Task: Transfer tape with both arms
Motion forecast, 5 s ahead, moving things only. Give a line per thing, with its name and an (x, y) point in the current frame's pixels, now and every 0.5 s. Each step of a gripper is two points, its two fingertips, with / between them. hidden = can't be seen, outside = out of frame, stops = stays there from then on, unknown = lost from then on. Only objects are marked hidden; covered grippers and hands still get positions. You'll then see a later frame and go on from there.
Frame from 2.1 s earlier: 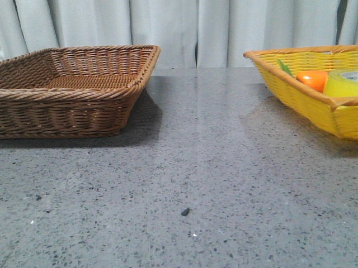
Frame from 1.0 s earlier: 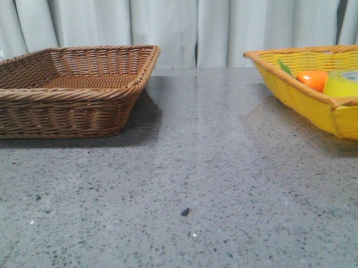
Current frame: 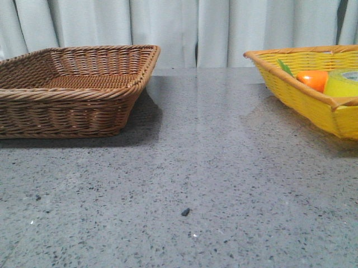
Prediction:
yellow tape roll: (354, 92) (354, 92) (354, 92) (354, 92) (354, 92) (354, 92) (354, 92) (352, 89) (284, 16) (226, 71) (221, 109)
robot's right gripper: outside outside outside outside outside (348, 86)/outside (346, 115)/outside (346, 99)/(353, 99) (250, 21)/(257, 22) (203, 98)/(209, 97) (199, 120)/(214, 117)

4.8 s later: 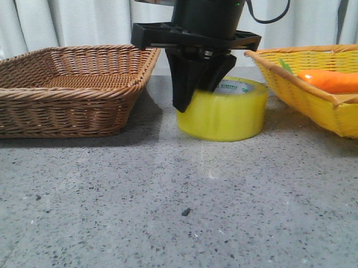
yellow tape roll: (222, 109) (221, 109) (220, 109) (220, 109) (220, 109) (217, 107) (212, 104) hidden (64, 52) (78, 85) (78, 85)
robot's left gripper: outside outside outside (197, 17)/(221, 15) (251, 92)/(273, 99) (252, 123)/(273, 133) (257, 124)/(268, 129) outside (114, 70)/(122, 73) (127, 103)/(135, 105) (121, 73)/(137, 75)
robot's right gripper: (202, 120)/(212, 118) (204, 63)/(216, 62) outside outside stops

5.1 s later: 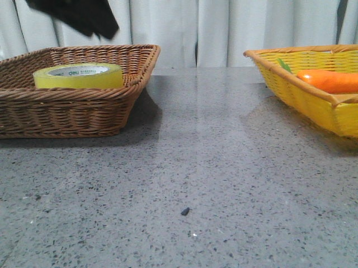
robot's left gripper: (115, 44)/(130, 46) outside outside stops

